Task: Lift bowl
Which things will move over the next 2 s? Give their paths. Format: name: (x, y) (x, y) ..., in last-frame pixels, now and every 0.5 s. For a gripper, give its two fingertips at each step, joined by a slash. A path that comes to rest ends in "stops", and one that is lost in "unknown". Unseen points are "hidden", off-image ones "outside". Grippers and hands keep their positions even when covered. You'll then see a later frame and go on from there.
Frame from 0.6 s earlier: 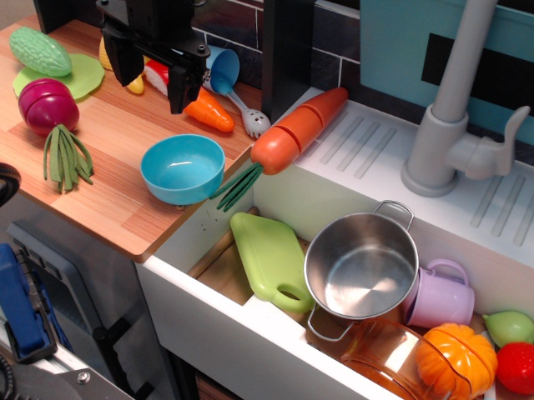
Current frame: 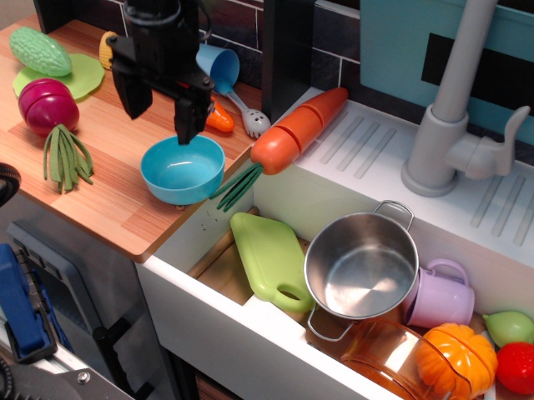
blue bowl: (183, 169) (183, 169) (183, 169) (181, 152) (164, 122)
black robot gripper: (134, 118)/(184, 144) (134, 143)/(180, 166) (142, 171)/(167, 183) (137, 151)/(149, 157) (118, 112)/(128, 119)

